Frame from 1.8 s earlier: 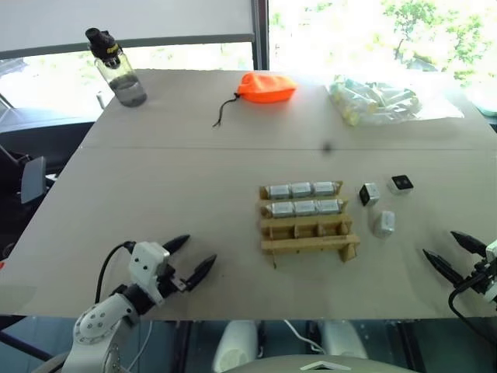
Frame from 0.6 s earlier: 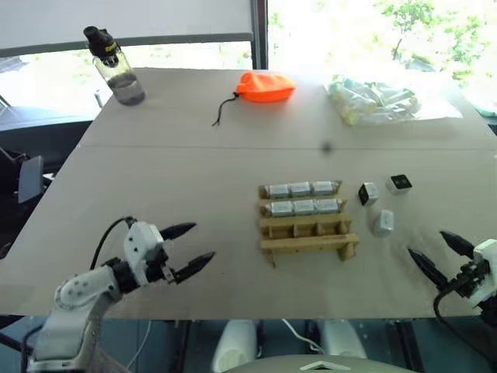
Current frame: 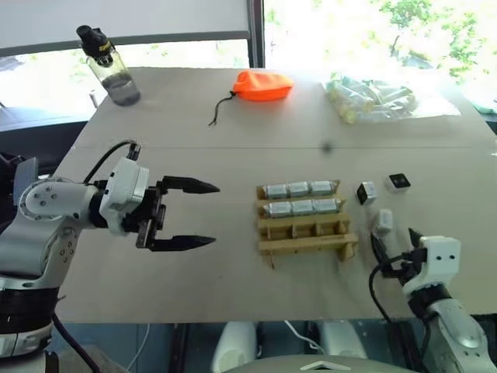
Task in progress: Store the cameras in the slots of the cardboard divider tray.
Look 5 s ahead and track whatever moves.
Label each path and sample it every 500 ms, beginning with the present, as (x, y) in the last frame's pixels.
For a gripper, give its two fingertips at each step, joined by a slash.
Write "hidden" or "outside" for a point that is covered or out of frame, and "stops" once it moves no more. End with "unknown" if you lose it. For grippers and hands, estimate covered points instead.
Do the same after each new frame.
small silver camera: (384, 223) (382, 222) (381, 219) (353, 201) (307, 210) (283, 223) (278, 226) (277, 230) stops
left gripper: (221, 190)/(217, 239) (227, 196)/(220, 247) (222, 198)/(215, 249) (216, 199)/(211, 249) (210, 206)/(210, 257) (208, 212)/(210, 264) (207, 213)/(211, 265) (208, 211)/(212, 263) (211, 206)/(214, 257) (216, 193)/(217, 243) (222, 179)/(221, 229)
right gripper: (370, 232)/(409, 228) (360, 225)/(398, 221) (370, 223)/(392, 221) (349, 209)/(360, 198) (310, 218)/(314, 200) (290, 230)/(291, 211) (285, 234)/(282, 215) (290, 246)/(278, 217) (298, 246)/(291, 210) (320, 224)/(329, 201) (342, 201)/(368, 192)

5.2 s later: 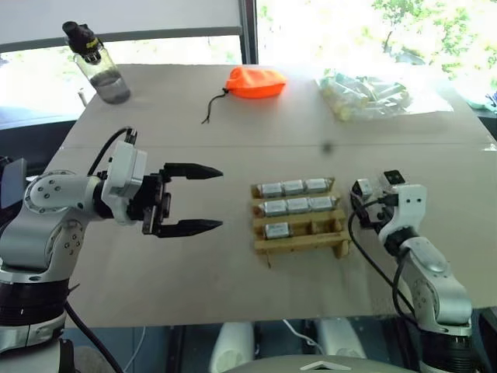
small silver camera: (362, 191) (362, 190) (331, 194) (308, 221) (304, 225) stops
small silver camera: (392, 180) (392, 180) (392, 180) (392, 180) (392, 180) (392, 180) (392, 180) (395, 181) (391, 179) (387, 175) (355, 176)
left gripper: (224, 174)/(223, 223) (218, 171)/(221, 215) (216, 169)/(221, 208) (214, 174)/(218, 215) (213, 176)/(218, 218) (214, 173)/(220, 215) (224, 171)/(227, 214) (227, 164)/(229, 206) (227, 164)/(229, 206) (227, 163)/(230, 205) (255, 154)/(262, 190)
right gripper: (350, 192)/(383, 189) (352, 190)/(370, 188) (315, 197)/(333, 187) (308, 229)/(314, 210) (305, 233)/(311, 214) (314, 239)/(309, 207) (377, 162)/(397, 147) (383, 184)/(403, 178) (380, 184)/(401, 177) (377, 182)/(397, 173) (348, 184)/(360, 166)

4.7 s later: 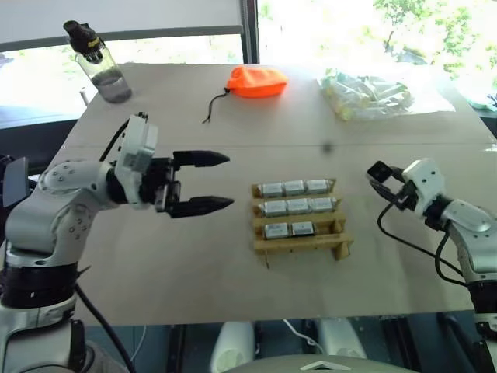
small silver camera: (379, 173) (339, 179) (311, 184) (305, 189) (304, 190) (306, 190) (327, 200) (337, 213) (334, 220) (329, 228) (330, 227)
left gripper: (231, 159)/(235, 200) (272, 151)/(281, 183) (294, 155)/(304, 182) (293, 171)/(299, 198) (299, 177)/(304, 199) (306, 183)/(308, 194) (326, 193)/(329, 205) (337, 206)/(339, 219) (335, 214)/(337, 228) (320, 219)/(324, 233) (270, 209)/(282, 227)
right gripper: (370, 181)/(389, 166) (334, 185)/(340, 166) (308, 190)/(306, 169) (302, 193)/(299, 174) (304, 194)/(300, 171) (309, 194)/(304, 160) (378, 243)/(385, 203) (408, 264)/(412, 223) (411, 260)/(415, 221) (411, 257)/(414, 218) (410, 254)/(413, 218)

